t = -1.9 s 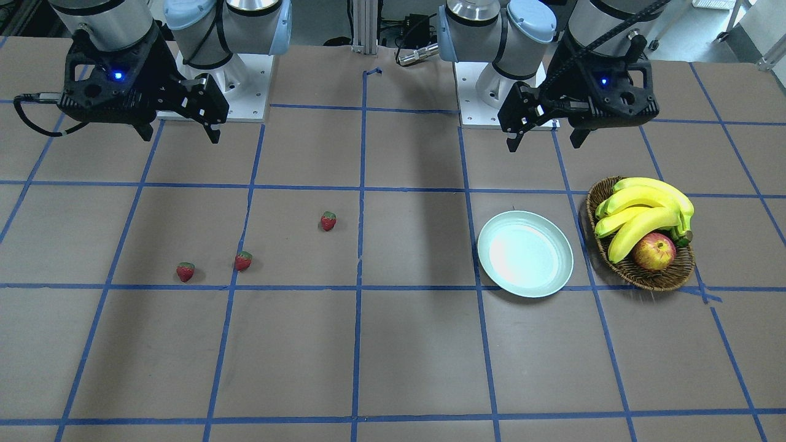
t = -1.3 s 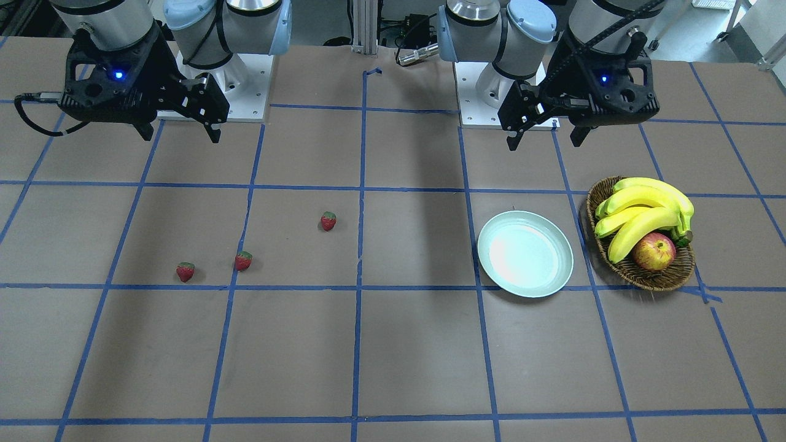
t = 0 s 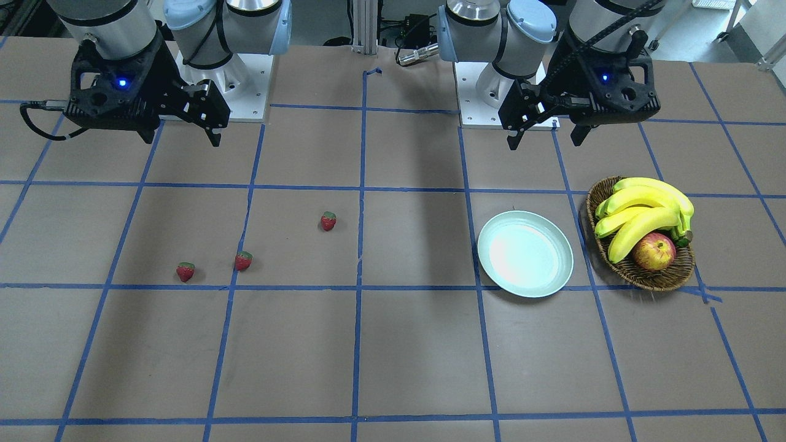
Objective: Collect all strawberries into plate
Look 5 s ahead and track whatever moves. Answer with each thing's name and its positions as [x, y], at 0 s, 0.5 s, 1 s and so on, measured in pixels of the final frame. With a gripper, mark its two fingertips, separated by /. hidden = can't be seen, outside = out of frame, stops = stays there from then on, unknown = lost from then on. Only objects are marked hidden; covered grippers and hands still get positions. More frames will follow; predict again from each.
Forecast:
robot's right gripper: [216, 143]/[155, 140] [219, 146]/[159, 143] [227, 168]/[170, 165] [239, 214]/[188, 208] [251, 235]/[206, 226] [256, 249]/[213, 239] [259, 262]/[218, 252] [263, 264]/[223, 254] [263, 262]/[226, 254] [262, 262]/[231, 255] [256, 262]/[243, 259]

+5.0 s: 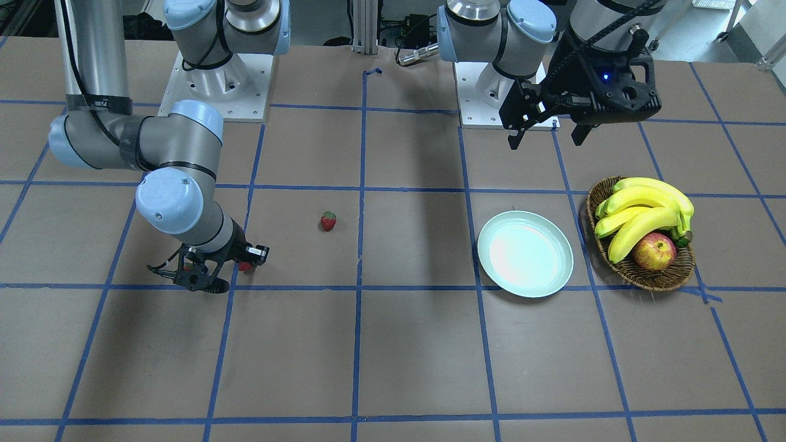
red strawberry: [246, 263] [260, 255] [285, 249] [332, 243] [379, 237] hidden hidden hidden [393, 215] stops
robot's right gripper: [256, 262]/[243, 259] [258, 261]/[243, 258] [301, 246]/[286, 244] [356, 236]/[342, 233] [392, 235]/[379, 233] [404, 233]/[390, 230] [407, 233]/[388, 230] [407, 235]/[368, 227] [369, 235]/[328, 223] [343, 227]/[303, 213] [336, 222]/[299, 208]

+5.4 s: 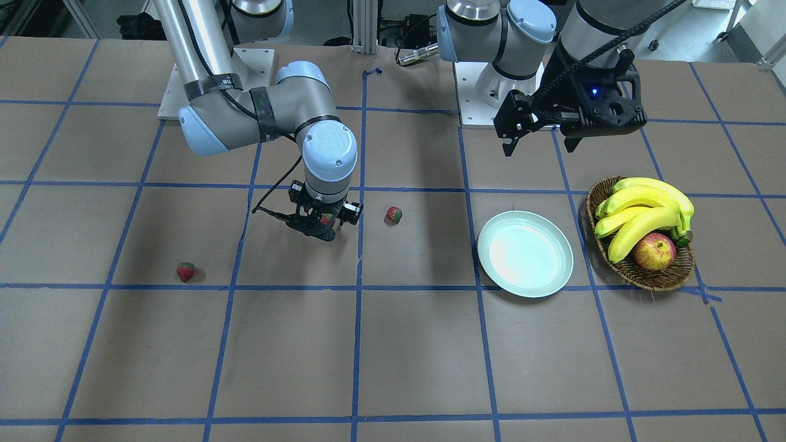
red strawberry: [328, 221] [341, 224] [354, 227] [367, 230] [379, 232] [385, 231] stops
robot's left gripper: [566, 146]/[509, 151] [563, 152]/[509, 157] [542, 176]/[496, 181] [535, 181]/[491, 187] [531, 185]/[488, 191] [527, 185]/[484, 191] [492, 193]/[449, 200] [446, 205]/[406, 213] [422, 205]/[383, 213] [413, 206]/[376, 211] [408, 205]/[375, 206]
robot's right gripper: [342, 220]/[309, 208] [334, 219]/[321, 214] [355, 226]/[341, 221] [383, 230]/[370, 225] [394, 234]/[381, 230] [402, 239]/[368, 229] [344, 249]/[302, 235] [238, 248]/[194, 234] [206, 262]/[161, 251] [204, 278]/[161, 267] [209, 273]/[170, 263]

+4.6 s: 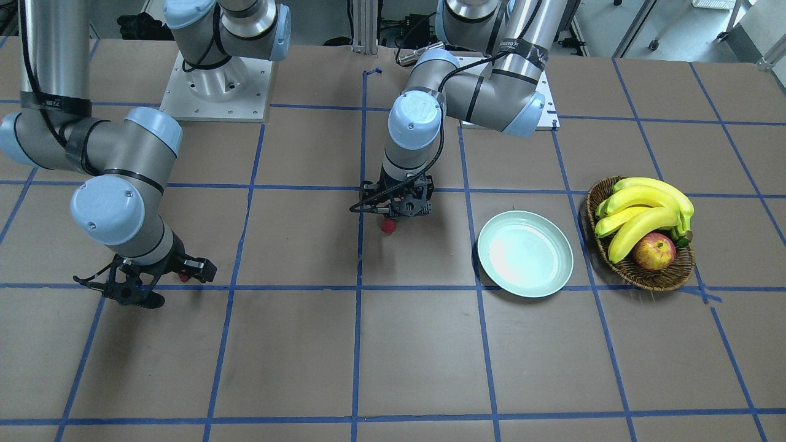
red strawberry: [388, 226] [388, 226] [388, 226] [387, 229] [386, 236] [384, 243] stops
red strawberry: [185, 271] [186, 272] [187, 272] [203, 270] [232, 266] [261, 262] [333, 248] [385, 236] [397, 229] [409, 222] [418, 217]
robot's left gripper: [411, 205]/[375, 210] [407, 206]/[376, 206] [404, 212]/[380, 211] [402, 215]/[389, 215] [411, 220]/[397, 221] [478, 235]/[463, 237] [537, 247]/[522, 248] [533, 243]/[519, 244] [549, 240]/[510, 243] [549, 242]/[510, 244] [528, 241]/[487, 241]
robot's right gripper: [205, 278]/[163, 267] [209, 273]/[171, 263] [205, 272]/[177, 265] [196, 272]/[181, 268] [202, 270]/[187, 265] [273, 260]/[259, 256] [356, 239]/[342, 235] [402, 236]/[388, 232] [411, 239]/[398, 235] [418, 241]/[391, 233] [395, 247]/[354, 239]

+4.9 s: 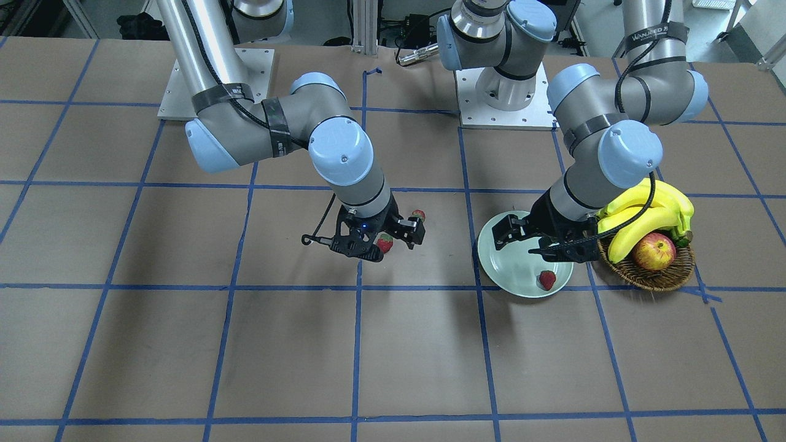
red strawberry: [418, 217] [418, 217] [418, 217] [418, 217] hidden hidden hidden hidden [513, 281] stops
robot's left gripper: [539, 244]/[499, 245] [484, 222]/[443, 225] [442, 207]/[403, 211] [436, 212]/[401, 215] [431, 216]/[407, 218] [428, 224]/[415, 225] [489, 248]/[474, 249] [531, 247]/[516, 249] [528, 241]/[490, 248] [457, 240]/[418, 250] [410, 244]/[370, 249]
robot's right gripper: [409, 244]/[373, 236] [327, 253]/[281, 246] [244, 233]/[193, 226] [229, 193]/[174, 186] [215, 178]/[156, 170] [212, 163]/[151, 155] [220, 155]/[161, 150] [221, 154]/[162, 149] [215, 154]/[155, 148] [210, 153]/[148, 147] [215, 156]/[154, 151]

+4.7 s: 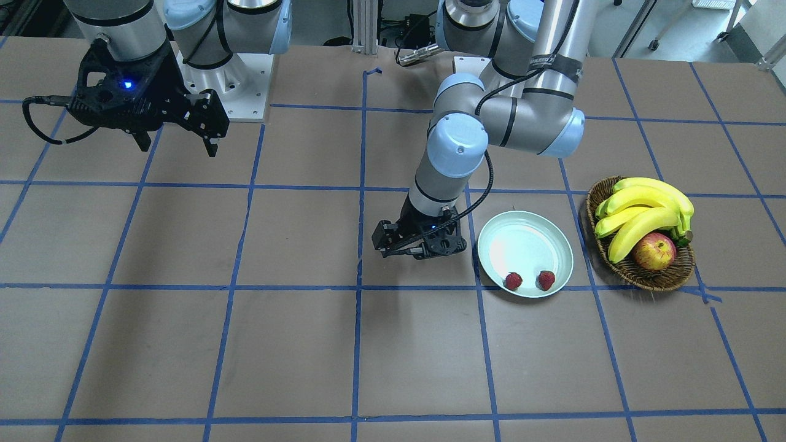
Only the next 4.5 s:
red strawberry: hidden hidden hidden hidden [526, 242] [534, 253] [542, 263] stops
robot's left gripper: [428, 245]/[388, 253] [409, 242]/[371, 247] [400, 248]/[385, 250] [477, 253]/[462, 255] [533, 242]/[519, 244] [557, 239]/[518, 245] [594, 191]/[543, 197] [588, 140]/[528, 143] [538, 146]/[475, 144] [537, 156]/[475, 151]

